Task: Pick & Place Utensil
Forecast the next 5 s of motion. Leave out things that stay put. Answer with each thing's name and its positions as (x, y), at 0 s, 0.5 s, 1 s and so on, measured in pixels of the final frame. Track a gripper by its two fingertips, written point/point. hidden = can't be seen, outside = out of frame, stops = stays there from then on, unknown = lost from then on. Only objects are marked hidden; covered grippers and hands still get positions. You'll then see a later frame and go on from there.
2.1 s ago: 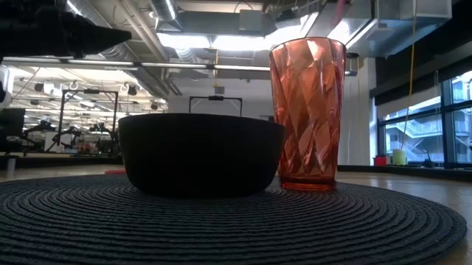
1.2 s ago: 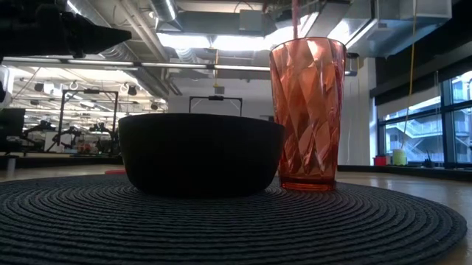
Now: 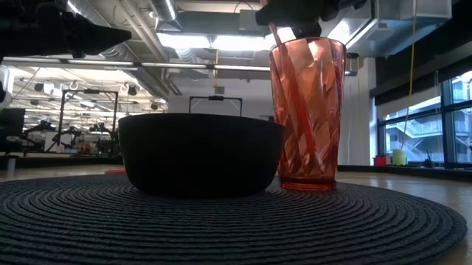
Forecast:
red drinking straw: (291, 79) (289, 68) (286, 80) (284, 84) stops
robot's right gripper: (250, 7)/(250, 8) (251, 5)/(251, 12) outside outside outside outside outside (390, 2)/(389, 2) (382, 18)/(381, 19) stops

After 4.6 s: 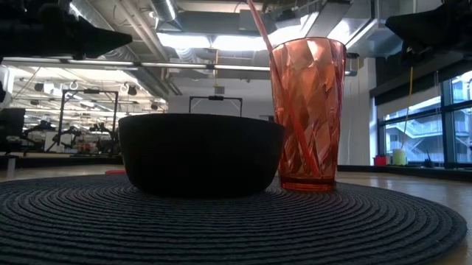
robot's left gripper: (131, 39)/(131, 39) (131, 40)/(131, 40) (130, 33)/(130, 33) (134, 65)/(134, 65) (140, 96)/(140, 96) (138, 123)/(139, 123) (156, 140)/(155, 140) (149, 153)/(152, 152) (156, 168)/(159, 172) (151, 167)/(149, 174) (147, 165)/(144, 170)
robot's right gripper: (383, 15)/(382, 16) (384, 14)/(381, 17) (384, 14)/(381, 17) (379, 23)/(377, 25) (376, 27)/(375, 28) stops

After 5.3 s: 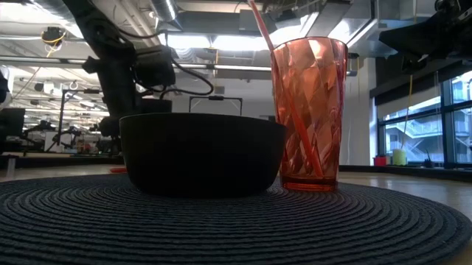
red-handled metal utensil: (147, 170) (150, 170) (150, 169) (150, 169) (150, 169) (151, 169) (151, 169) (149, 145) (158, 95) (176, 43) (187, 60)
robot's left gripper: (147, 168)/(145, 169) (150, 165)/(150, 166) (153, 151)/(153, 151) (174, 145)/(173, 147) (167, 158)/(166, 160) (166, 172)/(165, 174) (166, 170)/(166, 170) (170, 144)/(169, 145) (171, 95)/(170, 95) (181, 34)/(179, 35) (189, 55)/(187, 58)

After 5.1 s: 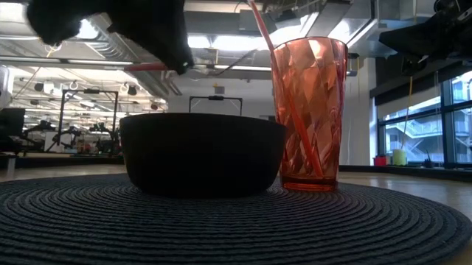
red-handled metal utensil: (189, 66) (174, 105) hidden hidden hidden hidden hidden hidden hidden hidden hidden
robot's left gripper: (188, 63)/(185, 65) (182, 104)/(178, 107) (182, 109)/(182, 109) (186, 106)/(186, 106) (171, 4)/(171, 4) outside outside (142, 34)/(142, 34) (142, 55)/(141, 55) (141, 68)/(141, 68) (141, 69)/(141, 69)

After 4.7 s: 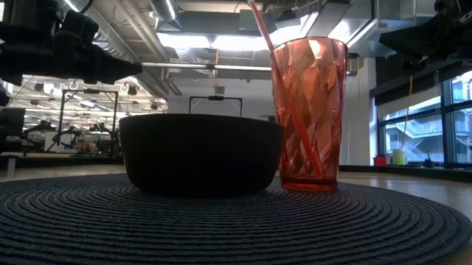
robot's left gripper: (141, 69)/(141, 69) (141, 69)/(141, 69) (143, 74)/(143, 74) (143, 74)/(143, 74) (143, 74)/(143, 74) (143, 74)/(143, 74) (143, 74)/(143, 74) (143, 74)/(143, 74) (143, 74)/(143, 74) (142, 57)/(142, 57) (142, 56)/(142, 56)
robot's right gripper: (376, 32)/(375, 33) (375, 38)/(375, 39) (373, 45)/(372, 45) (366, 41)/(366, 41) (344, 52)/(344, 52) (309, 78)/(309, 78) (252, 92)/(252, 92) (231, 100)/(230, 101) (224, 92)/(216, 94) (215, 118)/(206, 119) (218, 142)/(206, 142)

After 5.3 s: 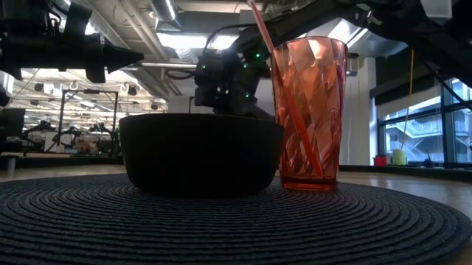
pale-handled utensil: hidden hidden hidden hidden hidden hidden hidden hidden hidden (216, 90) (223, 56)
round black woven placemat: (219, 214) (218, 213) (211, 210) stops
robot's left gripper: (142, 56)/(142, 56) (142, 57)/(142, 57) (142, 57)/(142, 57) (142, 57)/(142, 57) (142, 56)/(142, 56) (142, 56)/(142, 56) (142, 56)/(142, 56) (142, 56)/(142, 56) (142, 53)/(142, 53) (141, 57)/(141, 57) (141, 79)/(141, 78)
robot's right gripper: (220, 153)/(207, 152) (220, 165)/(209, 162) (220, 165)/(217, 164) (218, 163)/(218, 163) (220, 156)/(217, 155) (228, 162)/(220, 160) (224, 166)/(220, 166) (223, 170)/(222, 170) (215, 153)/(214, 153) (207, 114)/(207, 114) (207, 26)/(207, 27)

